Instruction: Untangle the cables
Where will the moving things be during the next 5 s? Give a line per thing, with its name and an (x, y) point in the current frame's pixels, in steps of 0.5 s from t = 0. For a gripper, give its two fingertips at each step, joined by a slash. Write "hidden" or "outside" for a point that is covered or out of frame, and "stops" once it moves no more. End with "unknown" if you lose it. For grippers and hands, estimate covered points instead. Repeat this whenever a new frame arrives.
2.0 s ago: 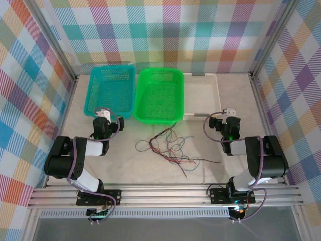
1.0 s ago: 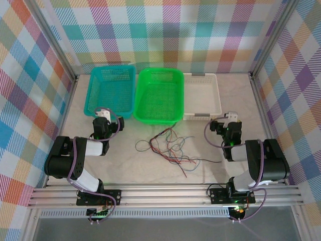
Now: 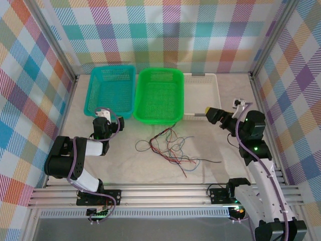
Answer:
black cable: (173, 152) (173, 152) (173, 152) (173, 152) (173, 152) (172, 151) (171, 152) (168, 153) (161, 148) stops
red cable: (166, 150) (166, 150) (166, 150) (166, 150) (166, 150) (164, 150) (163, 150) (161, 153) (157, 144) (154, 141) (154, 140)
bundle of blue, red and black cables: (170, 149) (170, 149) (170, 149) (170, 149) (170, 149) (168, 148) (167, 149) (166, 152) (161, 143) (159, 141) (159, 140)
robot's left gripper: (102, 119)/(119, 118) (95, 113)/(112, 109) (82, 124)/(95, 110) (83, 130)/(99, 117) (87, 129)/(103, 118) (88, 129)/(105, 119) (88, 129)/(106, 119) (97, 129)/(114, 122) (116, 138)/(128, 131) (133, 141)/(141, 138) (144, 148)/(153, 148)
robot's right gripper: (207, 108)/(218, 111) (178, 131)/(191, 133) (157, 143)/(172, 141) (153, 138)/(164, 138) (152, 133)/(161, 134) (154, 131)/(158, 131) (155, 132)/(156, 132) (151, 135)/(152, 135) (150, 128)/(151, 128) (146, 127)/(146, 126) (145, 126)/(146, 126)

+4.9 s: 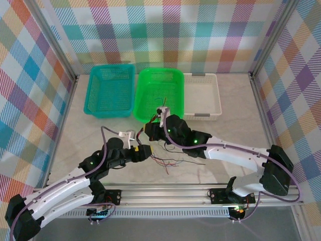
black cable: (160, 146) (160, 146) (162, 148) (167, 150) (173, 155) (174, 157) (174, 156) (176, 152) (177, 149) (177, 147) (178, 144)
red cable: (153, 140) (154, 140) (157, 142) (162, 144) (167, 148) (168, 148) (171, 142) (176, 134) (176, 128) (174, 125) (174, 122)
bundle of blue, red and black cables: (159, 140) (159, 140) (162, 142) (167, 144) (170, 147) (171, 148) (173, 143) (175, 135) (173, 128) (171, 125) (171, 122)
robot's left gripper: (143, 149)/(152, 148) (150, 147)/(152, 148) (151, 148)/(152, 148) (156, 145)/(156, 145) (163, 150)/(163, 150) (166, 152)/(166, 153) (168, 156)/(169, 157) (166, 159)/(171, 164) (170, 158)/(176, 166) (171, 148)/(179, 157) (171, 140)/(172, 141)
robot's right gripper: (145, 126)/(145, 126) (147, 126)/(147, 126) (153, 126)/(154, 126) (158, 131)/(167, 131) (154, 131)/(162, 134) (160, 125)/(165, 128) (166, 122)/(170, 124) (168, 114)/(172, 115) (165, 111)/(169, 112) (161, 109)/(164, 110) (161, 108)/(163, 109)

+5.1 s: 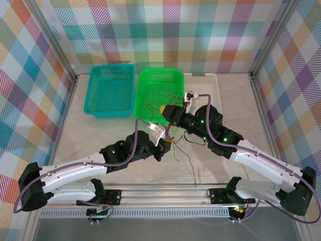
black cable: (179, 144) (177, 137) (174, 130) (173, 133) (175, 149) (174, 147) (174, 145) (174, 143) (177, 143) (178, 144) (181, 144)
red cable: (174, 122) (185, 121) (185, 126) (185, 132) (186, 136) (187, 137) (186, 136) (186, 134) (179, 135) (177, 133) (184, 129)
bundle of blue, red and black cables: (171, 121) (185, 120) (187, 123) (187, 130) (188, 134) (190, 134) (190, 132) (190, 131) (187, 133) (184, 136) (188, 134)
robot's left gripper: (172, 142)/(172, 142) (168, 140)/(168, 140) (162, 129)/(162, 129) (160, 124)/(160, 124) (163, 123)/(163, 123) (168, 142)/(172, 145) (167, 141)/(173, 144) (170, 138)/(170, 138) (173, 131)/(173, 131) (176, 128)/(176, 128) (177, 128)/(177, 128)
robot's right gripper: (161, 107)/(164, 108) (186, 98)/(188, 99) (189, 102)/(190, 103) (190, 112)/(191, 114) (192, 118)/(193, 119) (193, 115)/(193, 116) (191, 111)/(192, 112) (190, 115)/(190, 116) (187, 121)/(193, 125) (180, 131)/(185, 133) (176, 129)/(180, 131)

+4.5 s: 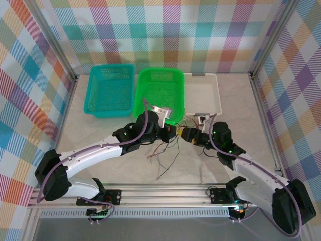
black cable: (178, 144) (181, 144) (185, 144) (183, 141) (172, 136) (159, 128) (142, 120) (118, 116) (113, 104) (108, 87) (104, 86)
red cable: (177, 133) (184, 129) (191, 126) (194, 124) (192, 126) (181, 125) (177, 133) (185, 142) stops
bundle of blue, red and black cables: (184, 136) (188, 134) (191, 132) (192, 132) (189, 134) (187, 138) (192, 143) (195, 146) (194, 144) stops
robot's left gripper: (176, 128)/(176, 128) (177, 128)/(177, 128) (181, 132)/(181, 132) (181, 134)/(182, 134) (170, 131)/(170, 131) (144, 116)/(144, 116) (123, 112)/(123, 112) (102, 105)/(102, 105) (103, 88)/(103, 88) (92, 63)/(92, 63) (98, 66)/(98, 66)
robot's right gripper: (179, 131)/(185, 133) (176, 129)/(180, 131) (180, 126)/(183, 127) (182, 123)/(183, 124) (186, 129)/(187, 129) (192, 135)/(192, 135) (200, 142)/(200, 143) (209, 149)/(210, 149) (203, 143)/(204, 143) (201, 142)/(201, 142) (197, 143)/(198, 144)

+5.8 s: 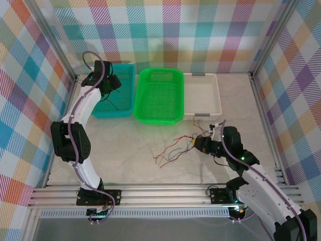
red cable: (181, 140) (176, 138) (174, 138) (172, 140) (171, 139) (168, 136) (167, 136) (166, 136) (162, 135) (148, 130) (134, 122)
bundle of blue, red and black cables: (188, 146) (184, 144) (181, 145) (178, 147) (177, 147) (175, 145) (173, 145) (173, 145) (174, 145) (175, 144) (180, 143)
robot's left gripper: (106, 88)/(115, 83) (109, 97)/(120, 91) (111, 112)/(124, 105) (96, 102)/(106, 91) (102, 99)/(112, 89) (140, 114)/(152, 108) (153, 135)/(164, 133) (161, 140)/(167, 141) (157, 133)/(157, 133) (134, 119)/(134, 119) (115, 113)/(115, 113)
robot's right gripper: (192, 142)/(193, 142) (188, 138)/(188, 138) (185, 140)/(185, 140) (183, 141)/(183, 141) (182, 142)/(182, 142) (179, 138)/(179, 138) (178, 137)/(178, 137) (178, 137)/(178, 137) (180, 139)/(181, 139) (189, 141)/(189, 141) (205, 145)/(206, 146)

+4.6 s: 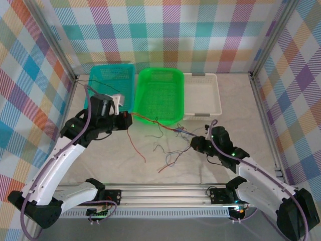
red cable: (145, 129) (131, 120) (129, 120) (136, 127) (148, 131) (154, 132) (157, 135) (160, 139) (163, 143) stops
bundle of blue, red and black cables: (175, 144) (181, 143) (184, 145) (181, 144) (179, 146) (181, 148) (180, 148) (180, 150) (180, 151) stops
robot's left gripper: (130, 118)/(130, 118) (112, 112)/(112, 112) (110, 111)/(110, 111) (125, 117)/(125, 117) (142, 122)/(143, 122) (149, 123)/(149, 123) (151, 126)/(151, 126) (159, 136)/(159, 136) (161, 137)/(161, 137) (162, 137)/(162, 137) (156, 140)/(162, 143)
robot's right gripper: (191, 141)/(192, 141) (207, 146)/(207, 147) (210, 149)/(210, 149) (196, 135)/(200, 138) (179, 131)/(185, 133) (170, 136)/(176, 135) (166, 135)/(171, 134) (163, 132)/(170, 130) (163, 133)/(169, 130) (164, 135)/(165, 135) (168, 133)/(168, 133)

